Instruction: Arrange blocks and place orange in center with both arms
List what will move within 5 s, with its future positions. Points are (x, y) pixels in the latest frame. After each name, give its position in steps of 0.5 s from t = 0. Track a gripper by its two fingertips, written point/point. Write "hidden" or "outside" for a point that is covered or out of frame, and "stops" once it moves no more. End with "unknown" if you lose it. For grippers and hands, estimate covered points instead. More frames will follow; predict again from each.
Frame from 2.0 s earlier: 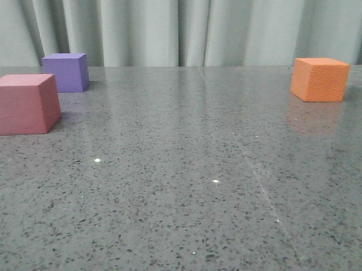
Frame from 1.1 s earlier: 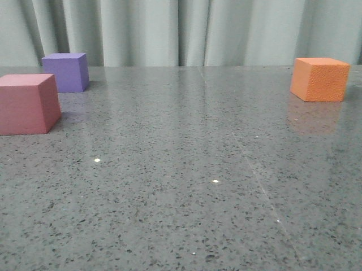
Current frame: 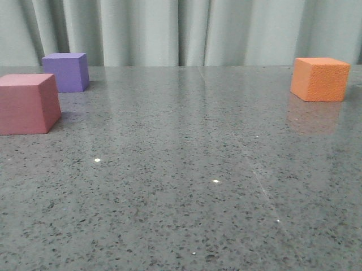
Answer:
orange block: (320, 80) (320, 80) (320, 80) (320, 80) (320, 80) (320, 80) (320, 80) (320, 80) (320, 80) (310, 80) (262, 79)
robot's right gripper: outside outside outside outside outside (312, 12)/(350, 17) (301, 58)/(336, 63) (300, 78)/(329, 81) (300, 78)/(329, 81) (299, 74)/(328, 78) (249, 48)/(278, 52)

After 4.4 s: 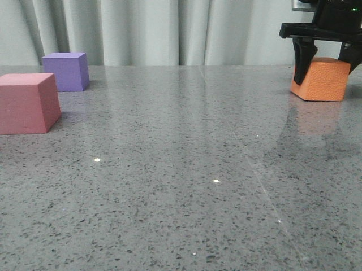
orange block: (320, 80) (271, 79) (223, 79) (193, 81) (192, 86) stops
robot's right gripper: (300, 78)/(329, 81) (268, 47)/(296, 51) (181, 58)/(212, 64) (172, 76)/(204, 81) (171, 72)/(208, 79) (172, 4)/(212, 17) outside outside outside/(353, 11) outside/(349, 10) outside/(345, 10)

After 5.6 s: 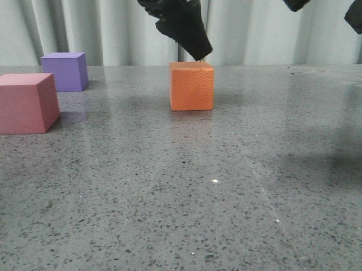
orange block: (192, 86) (192, 86) (192, 86) (191, 64) (140, 11) (64, 7) (34, 37) (40, 54) (47, 80) (48, 82) (49, 84)
robot's left gripper: (191, 31)/(203, 45) (193, 61)/(204, 75) (193, 77)/(202, 89) (190, 56)/(200, 63) (133, 15)/(155, 12) (55, 9)/(83, 5) (27, 41)/(58, 41) (31, 56)/(61, 54) (40, 81)/(69, 80) (36, 81)/(74, 80) (23, 31)/(64, 27)

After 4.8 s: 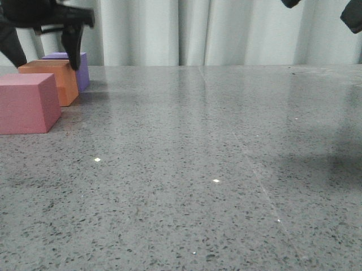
robot's left gripper: (33, 67)/(73, 65) outside outside outside outside outside outside outside outside outside outside
robot's right gripper: outside/(347, 17) outside/(343, 2) outside outside outside outside stops

